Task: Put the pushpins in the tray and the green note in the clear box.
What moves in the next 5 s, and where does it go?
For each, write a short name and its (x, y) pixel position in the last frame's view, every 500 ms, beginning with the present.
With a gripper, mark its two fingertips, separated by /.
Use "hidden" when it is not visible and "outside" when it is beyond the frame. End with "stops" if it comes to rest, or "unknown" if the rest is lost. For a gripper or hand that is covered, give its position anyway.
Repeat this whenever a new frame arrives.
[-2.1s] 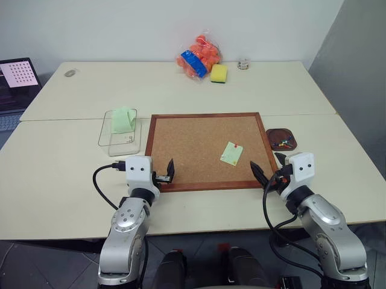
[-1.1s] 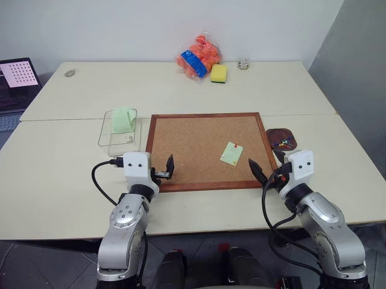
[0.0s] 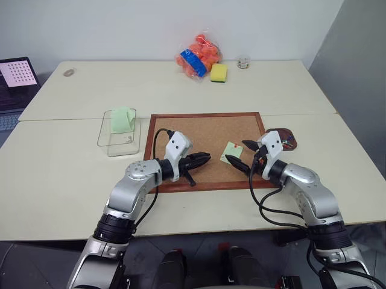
red pushpin: (236, 146) (236, 146) (236, 146) hidden hidden hidden hidden hidden hidden hidden (280, 141)
right gripper: (225, 155)/(242, 141) (225, 152)/(239, 141) (227, 148)/(237, 141) (230, 145)/(234, 142) (242, 135)/(243, 134) (258, 121)/(260, 120) (276, 128)/(278, 128) (274, 125)/(277, 125) (276, 125)/(290, 124) (270, 131)/(295, 126) (234, 157)/(251, 144)

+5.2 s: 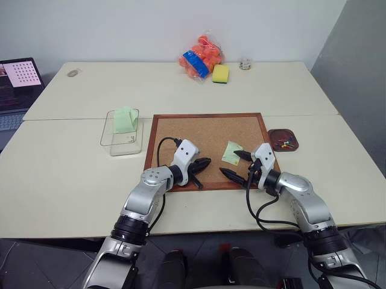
yellow pushpin: (234, 163) hidden hidden hidden hidden hidden hidden hidden (276, 137) stops
right gripper: (219, 168)/(233, 152) (226, 164)/(232, 157) (231, 156)/(232, 154) (235, 146)/(237, 144) (252, 140)/(257, 138) (268, 134)/(277, 131) (244, 145)/(260, 135) (219, 157)/(233, 144) (213, 158)/(222, 149) (217, 155)/(220, 151) (223, 144)/(224, 143)

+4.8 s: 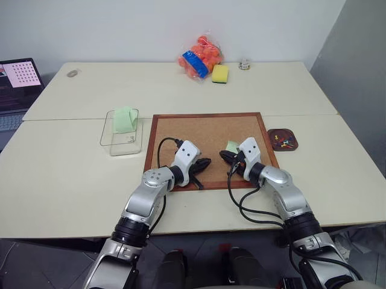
green paper note: (233, 152) hidden hidden (235, 155) (236, 159) (235, 156) (233, 158) (236, 158) (243, 157) (245, 151) (242, 149)
left gripper: (210, 159)/(212, 161) (212, 158)/(213, 160) (222, 137)/(222, 141) (230, 139)/(225, 151) (237, 154)/(230, 167) (236, 156)/(230, 165) (233, 158)/(230, 163) (235, 157)/(235, 160) (242, 155)/(242, 157) (244, 149)/(245, 151) (242, 146)/(242, 148)
right gripper: (219, 153)/(220, 152) (230, 131)/(231, 129) (227, 146)/(228, 144) (224, 162)/(224, 160) (224, 170)/(225, 168) (222, 170)/(223, 168) (222, 167)/(222, 164) (243, 148)/(244, 146) (280, 122)/(282, 120) (281, 125)/(283, 124) (275, 125)/(280, 123)

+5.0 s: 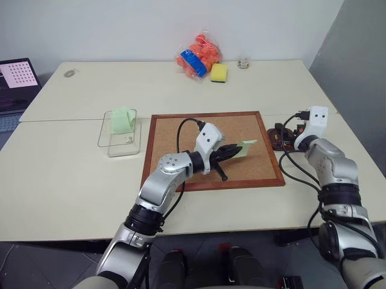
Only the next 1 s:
green paper note: (242, 149) (159, 115) hidden
left gripper: (242, 146)/(242, 148) (156, 114)/(158, 115) (105, 115)/(117, 112)
right gripper: (275, 125)/(280, 123) (229, 129)/(249, 115) (205, 138)/(222, 119)

